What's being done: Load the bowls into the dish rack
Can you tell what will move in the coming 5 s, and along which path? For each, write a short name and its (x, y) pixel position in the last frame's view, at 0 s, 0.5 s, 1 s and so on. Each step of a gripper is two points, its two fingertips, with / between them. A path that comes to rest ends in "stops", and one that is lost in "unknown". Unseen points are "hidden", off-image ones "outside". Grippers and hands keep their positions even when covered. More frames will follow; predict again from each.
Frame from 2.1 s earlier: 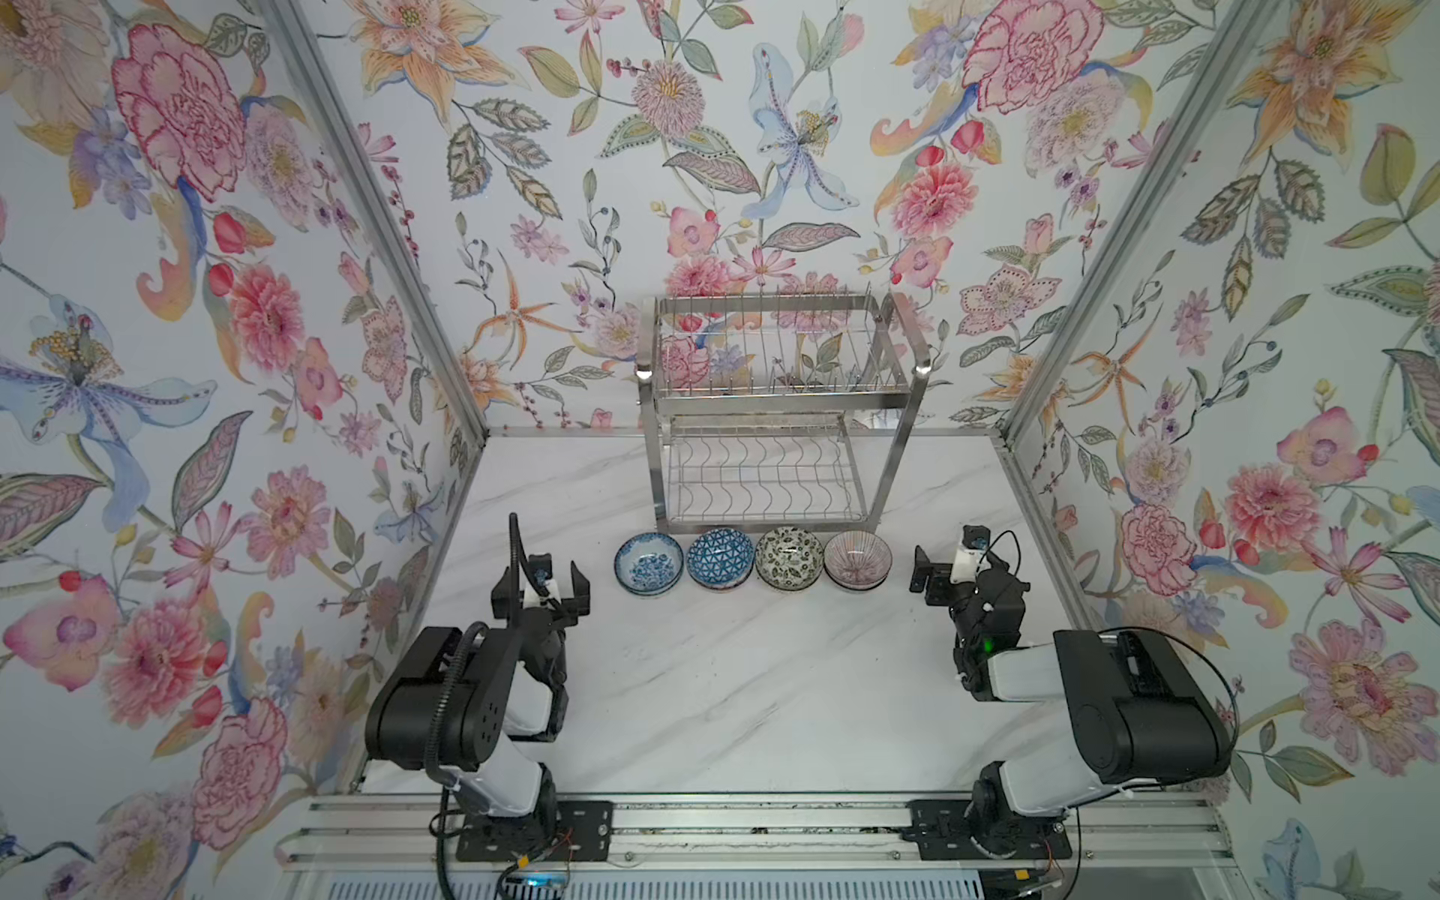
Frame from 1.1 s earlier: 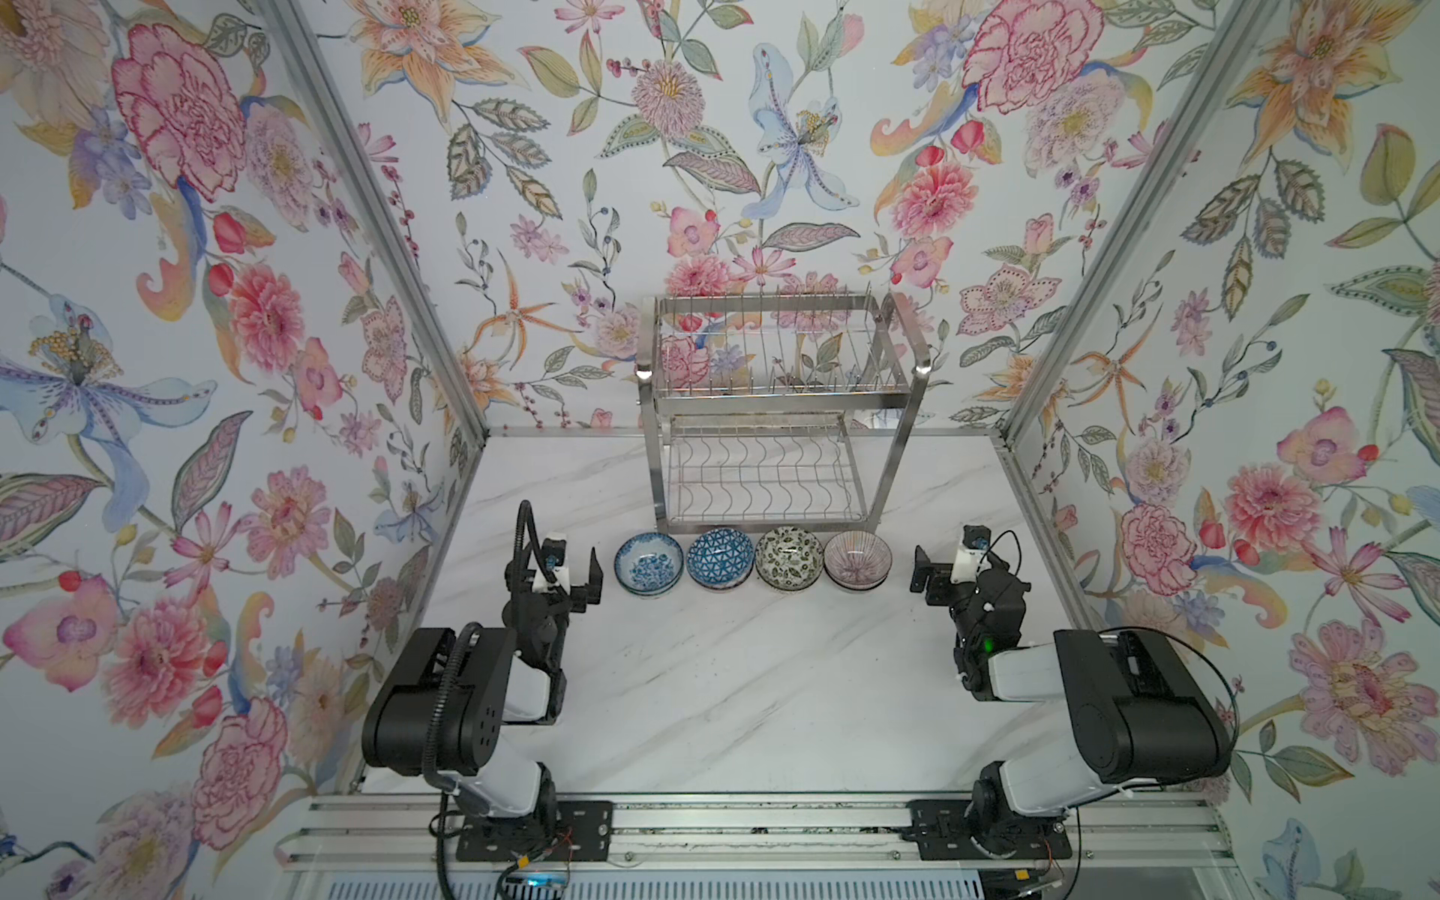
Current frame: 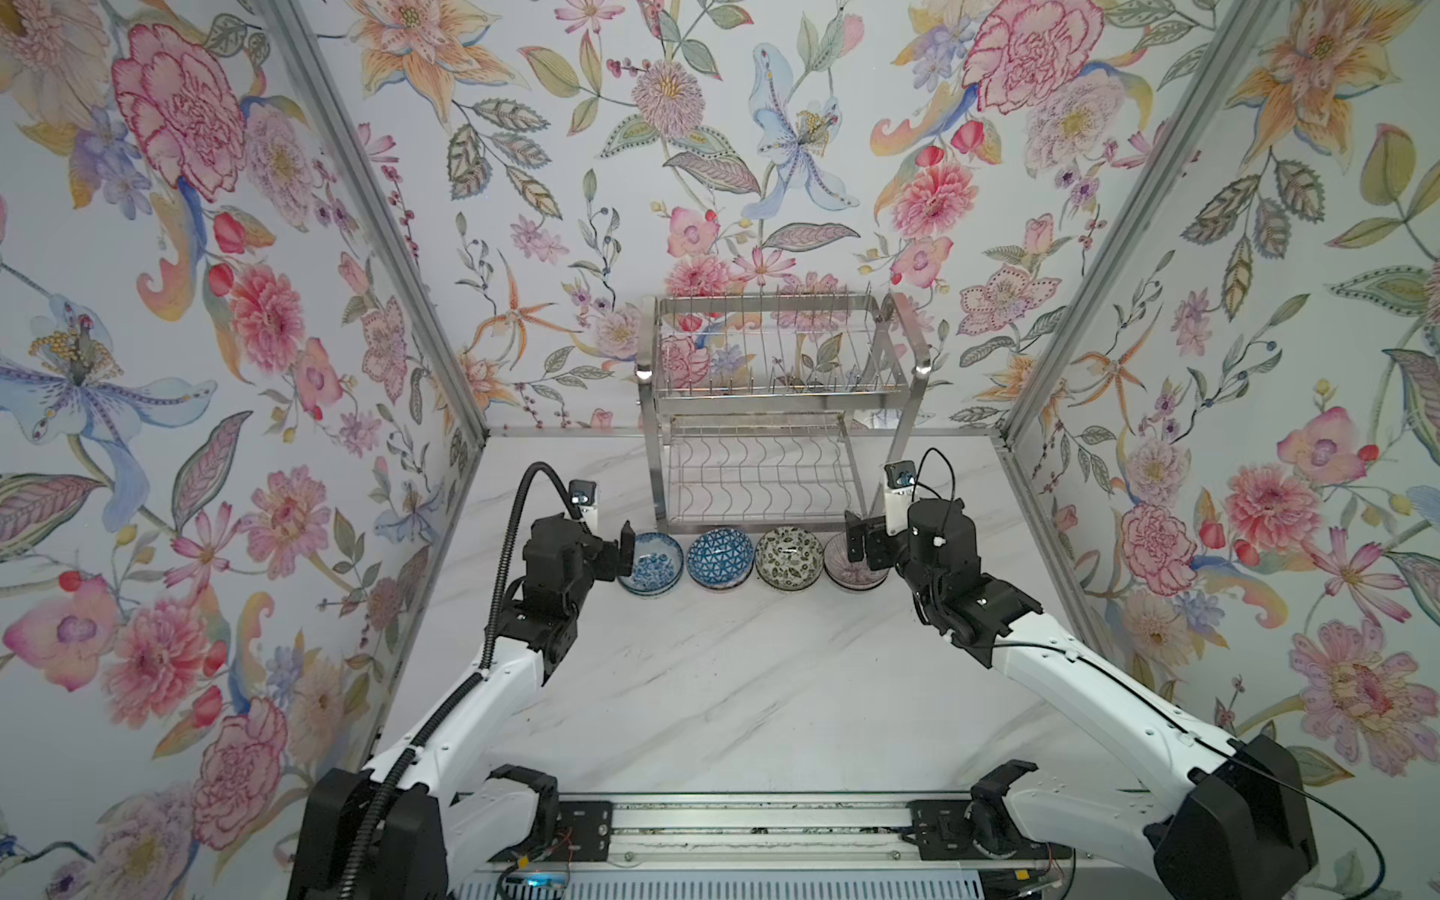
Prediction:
robot's left gripper: (568, 517)/(628, 525) (583, 528)/(642, 538) (597, 541)/(652, 551) (597, 546)/(651, 556) (596, 551)/(650, 561) (589, 550)/(644, 559) (588, 550)/(643, 557) (603, 562)/(638, 566) (615, 559)/(625, 560) stops
robot's right gripper: (848, 514)/(909, 501) (841, 523)/(902, 507) (831, 535)/(889, 516) (832, 534)/(886, 515) (829, 504)/(884, 481) (869, 501)/(933, 473) (882, 495)/(947, 469) (877, 504)/(939, 480) stops

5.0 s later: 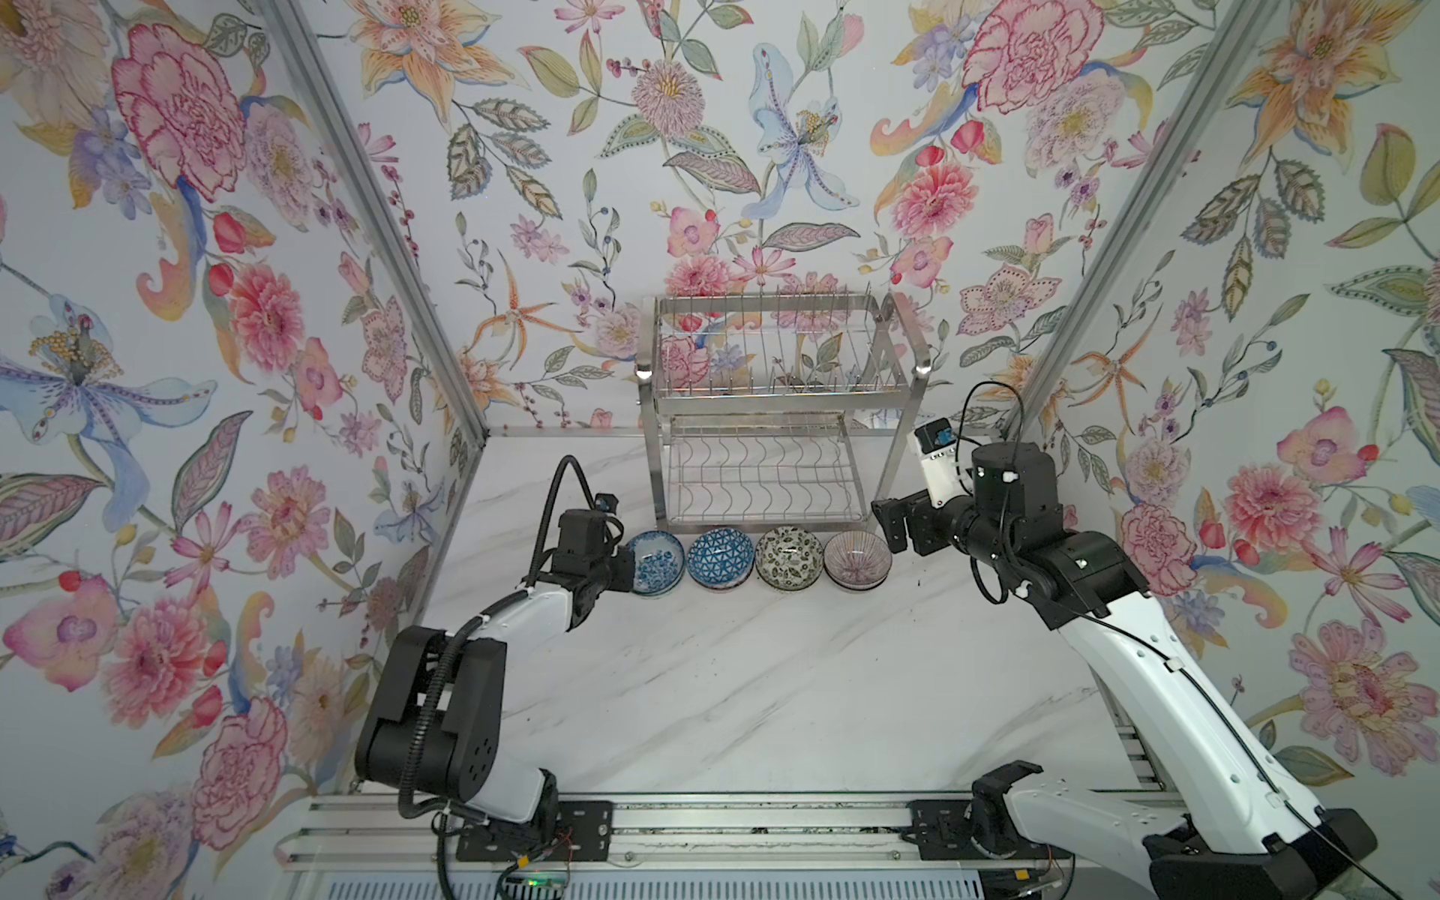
blue and white floral bowl: (650, 562) (650, 562) (650, 562) (650, 562) (652, 560) (648, 552) (681, 536) (721, 551) (739, 549) (749, 550) (773, 535)
robot's left gripper: (616, 556)/(629, 557) (620, 556)/(623, 556) (613, 551)/(623, 552) (614, 555)/(627, 556) (621, 550)/(623, 550) (616, 537)/(618, 537) (655, 520)/(657, 520) (693, 540)/(695, 541) (705, 533)/(707, 533) (713, 534)/(715, 534) (631, 473)/(693, 492)
robot's right gripper: (874, 506)/(936, 481) (875, 507)/(936, 483) (875, 508)/(936, 483) (874, 508)/(936, 483) (874, 508)/(936, 483) (871, 508)/(933, 485) (791, 536)/(847, 513) (742, 554)/(794, 535) (761, 539)/(782, 538) (766, 546)/(769, 546) (799, 524)/(802, 523)

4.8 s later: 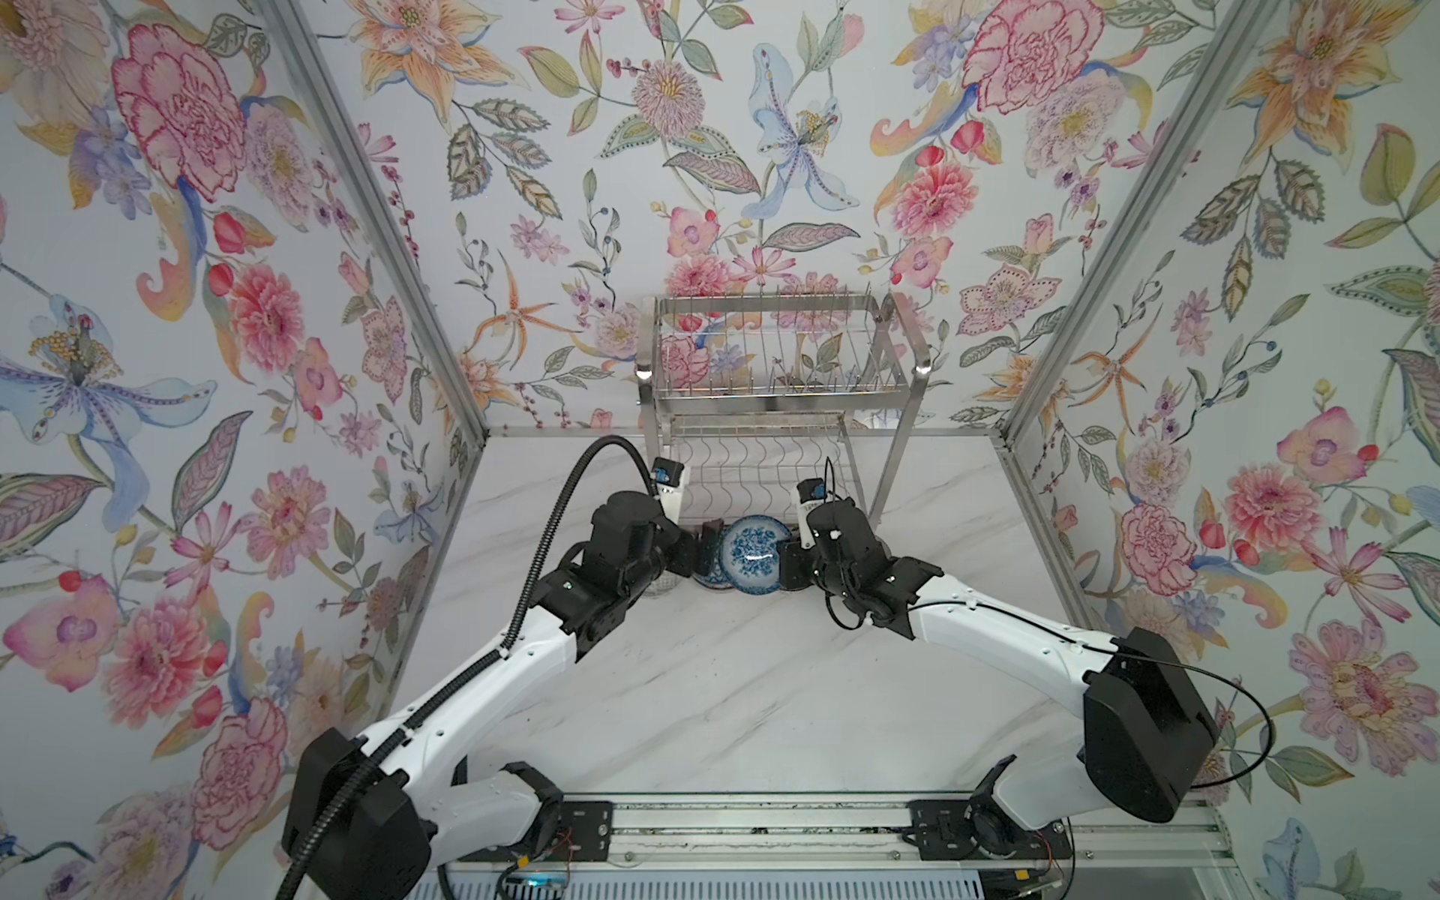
blue and white floral bowl: (756, 553) (799, 506) (826, 480) (826, 452) (826, 440) stops
robot's left gripper: (667, 507)/(720, 523) (601, 494)/(662, 514) (584, 504)/(643, 522) (584, 500)/(644, 518) (585, 498)/(644, 518) (587, 499)/(646, 519) (589, 500)/(647, 520) (589, 500)/(647, 520) (589, 500)/(647, 520) (614, 507)/(672, 533) (635, 522)/(692, 544)
robot's right gripper: (779, 545)/(782, 544) (832, 488)/(836, 487) (829, 458)/(831, 457) (834, 424)/(835, 422) (837, 420)/(838, 418) (841, 415)/(842, 413) (832, 428)/(839, 419) (822, 438)/(847, 407) (789, 493)/(821, 454) (824, 531)/(880, 495) (850, 551)/(909, 525)

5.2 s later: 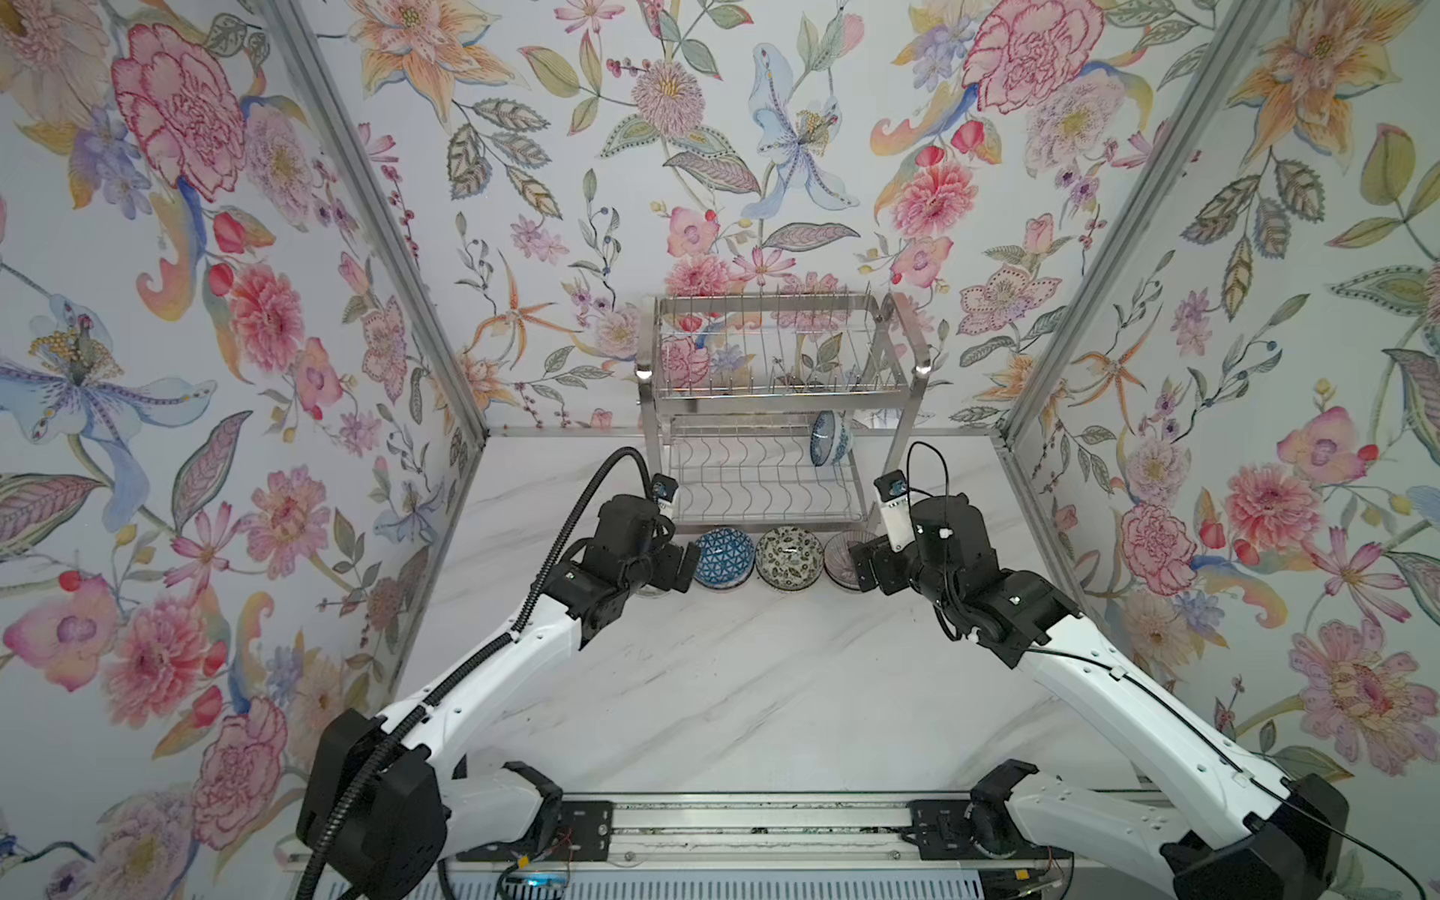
robot's left gripper: (640, 527)/(696, 549) (651, 539)/(705, 561) (668, 556)/(716, 574) (685, 547)/(712, 558) (690, 541)/(706, 547) (691, 544)/(701, 548) stops

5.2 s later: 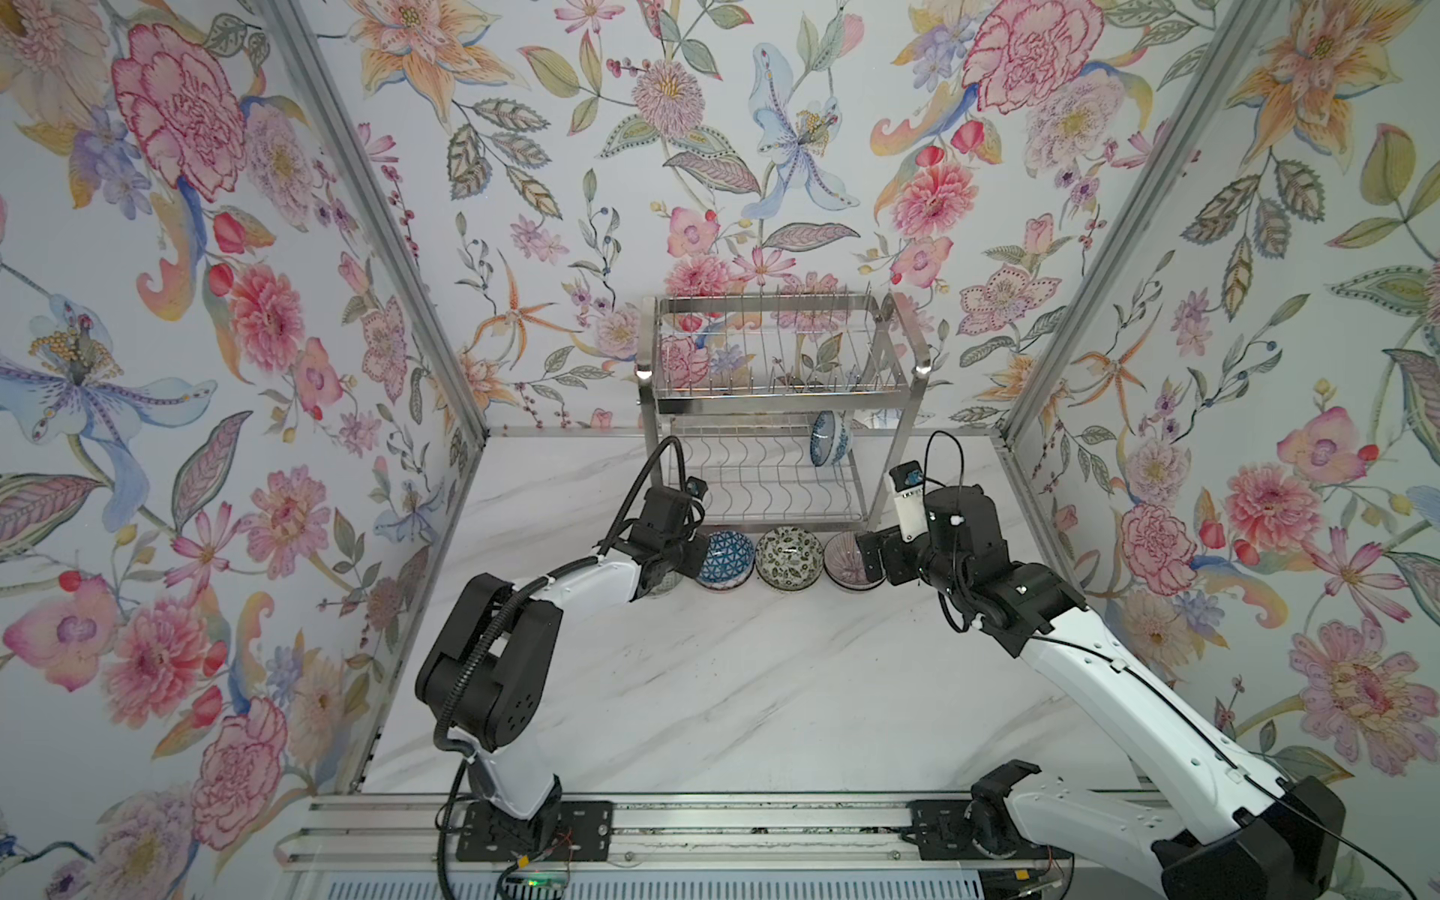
robot's left gripper: (693, 541)/(694, 541) (687, 534)/(715, 547) (699, 546)/(745, 572) (695, 552)/(741, 579) (693, 554)/(738, 581) (693, 543)/(739, 570) (693, 539)/(740, 567) (693, 541)/(739, 568) (700, 549)/(745, 578) (691, 544)/(736, 572) (682, 533)/(716, 550)

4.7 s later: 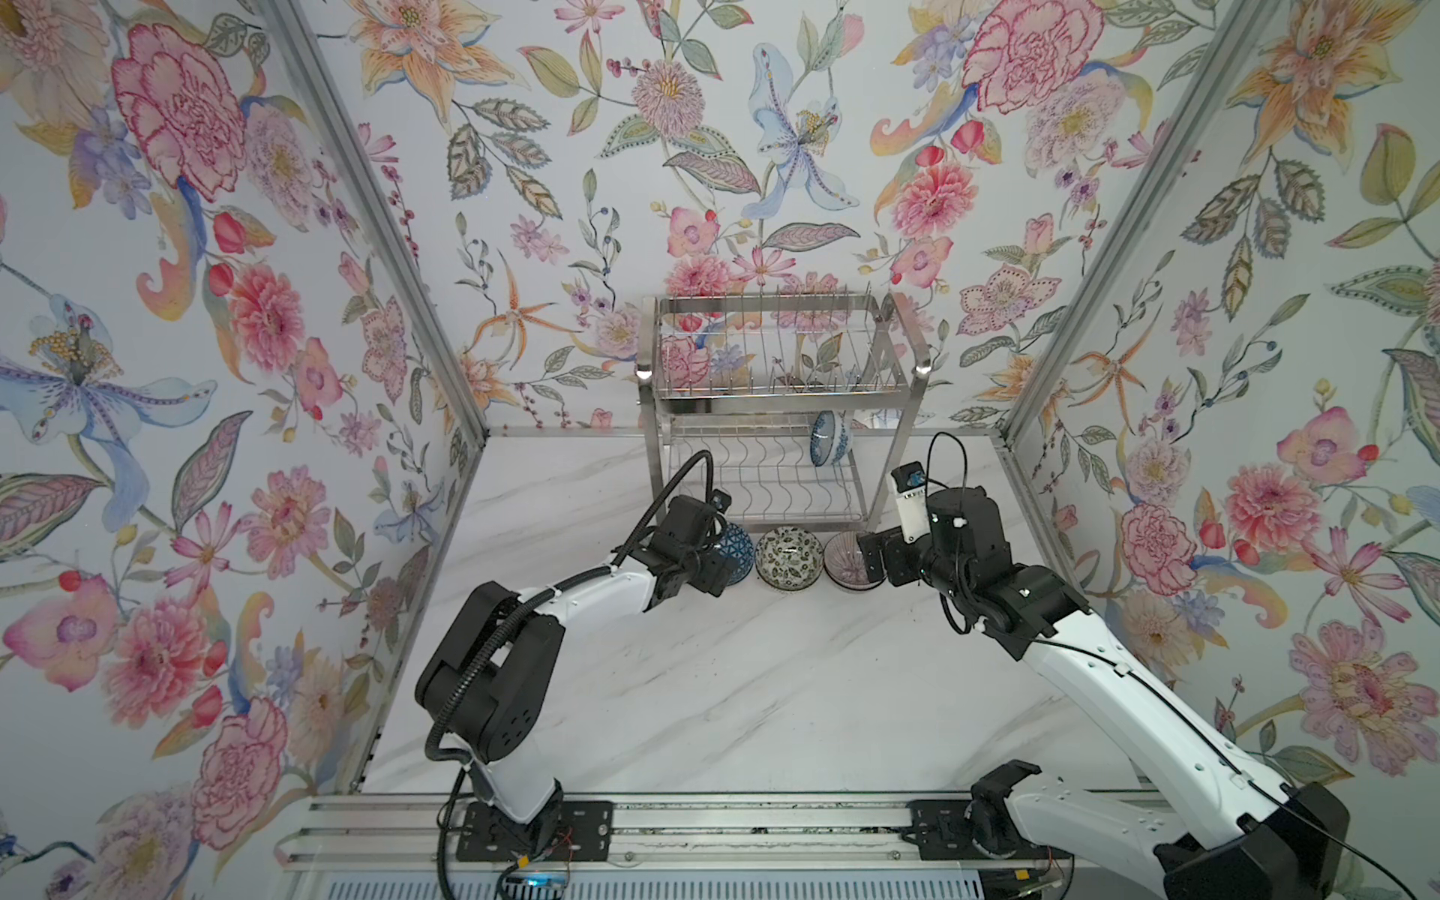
dark blue lattice-patterned bowl: (720, 553) (720, 553) (722, 553) (724, 551) (723, 553) (722, 553) (722, 553) (722, 541) (733, 512) (752, 534) (766, 541)
robot's left gripper: (682, 539)/(726, 564) (690, 536)/(712, 547) (696, 536)/(700, 537) (697, 531)/(699, 533) (686, 526)/(706, 536) (689, 540)/(701, 547) (696, 534)/(699, 536) (695, 518)/(699, 520) (705, 493)/(709, 494) (720, 517)/(724, 518) (716, 525)/(721, 527)
robot's right gripper: (859, 538)/(919, 518) (859, 538)/(919, 518) (859, 538)/(919, 518) (859, 538)/(919, 518) (860, 537)/(921, 517) (860, 537)/(921, 517) (860, 537)/(921, 517) (854, 535)/(915, 516) (775, 539)/(831, 518) (764, 528)/(803, 522) (775, 534)/(779, 534)

